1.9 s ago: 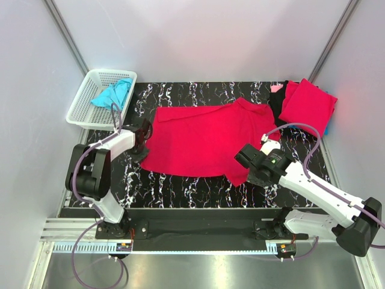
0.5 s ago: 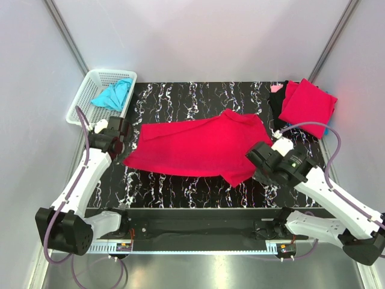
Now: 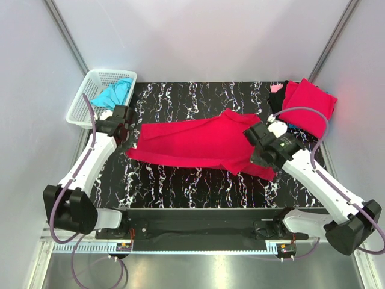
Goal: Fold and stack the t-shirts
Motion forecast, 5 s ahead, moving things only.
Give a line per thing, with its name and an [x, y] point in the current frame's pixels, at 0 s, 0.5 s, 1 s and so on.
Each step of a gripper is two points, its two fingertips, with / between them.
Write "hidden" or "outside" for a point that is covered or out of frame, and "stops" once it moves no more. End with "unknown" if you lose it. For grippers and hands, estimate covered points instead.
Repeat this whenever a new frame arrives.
robot's left gripper: [126, 148]/[126, 148] [129, 151]/[129, 151] [134, 144]/[136, 143] [130, 143]/[143, 135] [137, 151]/[150, 143] [140, 154]/[150, 149] [129, 157]/[138, 152] [129, 158]/[135, 155] [133, 156]/[133, 156] [134, 154]/[134, 154] [137, 142]/[137, 142]
robot's right gripper: [259, 161]/[259, 161] [255, 154]/[255, 154] [255, 152]/[255, 152] [252, 147]/[256, 148] [249, 161]/[251, 162] [242, 156]/[242, 156] stops

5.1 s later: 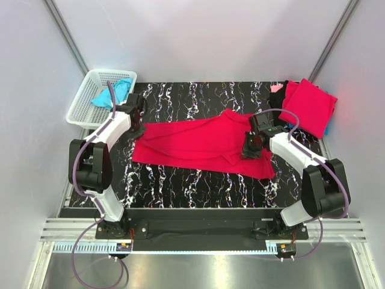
red t-shirt: [209, 146] [209, 145] [209, 145] [209, 145] [209, 145] [209, 145] [209, 145] [210, 147] [208, 156] [205, 162] [204, 163]
robot's left gripper: [137, 138]/[137, 138] [143, 134]/[143, 134] [134, 141]/[135, 140] [125, 137]/[136, 130] [135, 152]/[147, 145] [140, 160]/[151, 154] [138, 162]/[150, 157] [137, 164]/[150, 158] [135, 177]/[146, 170] [128, 190]/[140, 182] [130, 171]/[143, 163]
robot's right gripper: [241, 158]/[241, 158] [242, 151]/[244, 151] [242, 151]/[244, 152] [243, 154]/[245, 155] [243, 160]/[246, 161] [243, 166]/[246, 167] [243, 169]/[246, 169] [243, 169]/[246, 170] [241, 180]/[243, 180] [237, 187]/[238, 187] [239, 159]/[247, 162]

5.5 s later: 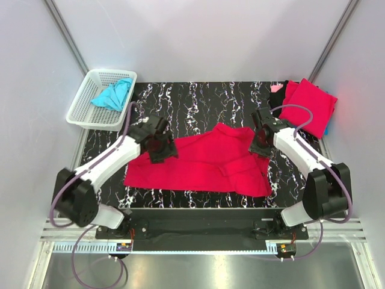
robot's left gripper: [165, 161]/[177, 157] [182, 162]/[194, 159] [182, 162]/[195, 160] [182, 162]/[195, 160] [182, 163]/[195, 160] [182, 163]/[195, 160] [182, 163]/[194, 160] [182, 163]/[194, 160] [182, 163]/[194, 160] [181, 163]/[194, 160] [175, 162]/[188, 160]
robot's right gripper: [253, 154]/[258, 156] [252, 167]/[256, 169] [256, 167]/[259, 168] [255, 167]/[257, 167] [255, 162]/[259, 164] [255, 163]/[258, 164] [254, 163]/[256, 164] [254, 164]/[256, 165] [255, 163]/[255, 163] [251, 144]/[251, 144] [244, 140]/[245, 141]

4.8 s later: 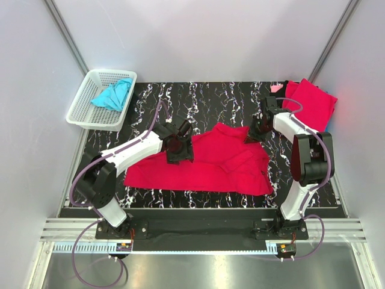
robot's left gripper: [179, 163]/[192, 161] [161, 155]/[173, 150] [165, 153]/[175, 148] [200, 159]/[211, 157] [219, 170]/[229, 169] [226, 171]/[233, 170] [227, 170]/[228, 170] [224, 162]/[224, 162] [218, 144]/[218, 144] [216, 145]/[216, 145] [211, 146]/[216, 145]
robot's right gripper: [245, 142]/[245, 142] [242, 137]/[245, 138] [241, 129]/[244, 131] [247, 153]/[250, 154] [250, 152]/[253, 154] [251, 153]/[254, 154] [252, 153]/[255, 155] [252, 155]/[255, 157] [250, 159]/[253, 160] [244, 154]/[246, 155] [240, 144]/[241, 145]

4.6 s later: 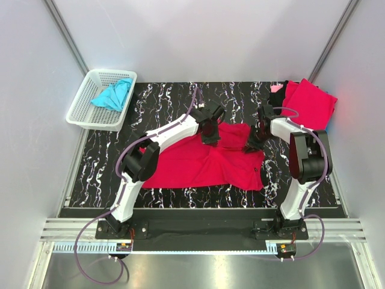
robot's left gripper: [215, 145]/[215, 145] [207, 147]/[213, 146] [189, 151]/[196, 150] [181, 152]/[189, 151] [181, 176]/[188, 175] [180, 174]/[187, 173] [166, 182]/[174, 180] [157, 165]/[168, 162] [146, 161]/[155, 156] [151, 159]/[157, 155] [148, 157]/[154, 153]
robot's right gripper: [243, 151]/[245, 152] [238, 141]/[239, 142] [234, 134]/[235, 135] [242, 135]/[244, 136] [240, 172]/[244, 173] [248, 175]/[250, 176] [256, 182]/[256, 182] [261, 169]/[263, 170] [247, 156]/[253, 159] [241, 160]/[247, 162] [242, 161]/[247, 163]

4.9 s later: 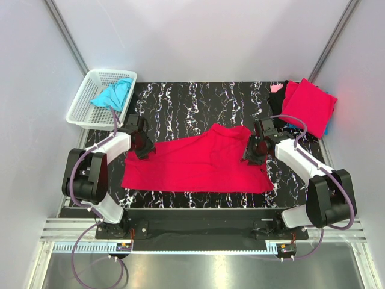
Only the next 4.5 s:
robot's left gripper: [148, 156]/[154, 152] [147, 160]/[154, 156] [139, 161]/[145, 158] [142, 155]/[142, 155] [139, 157]/[145, 154] [142, 156]/[142, 156] [141, 150]/[141, 150] [139, 149]/[141, 148] [135, 163]/[137, 162] [132, 169]/[135, 167]
robot's right gripper: [242, 161]/[247, 163] [242, 163]/[247, 165] [241, 164]/[246, 167] [241, 165]/[246, 168] [240, 166]/[246, 168] [240, 167]/[245, 169] [239, 167]/[244, 169] [239, 166]/[244, 168] [232, 171]/[237, 173] [227, 170]/[231, 171]

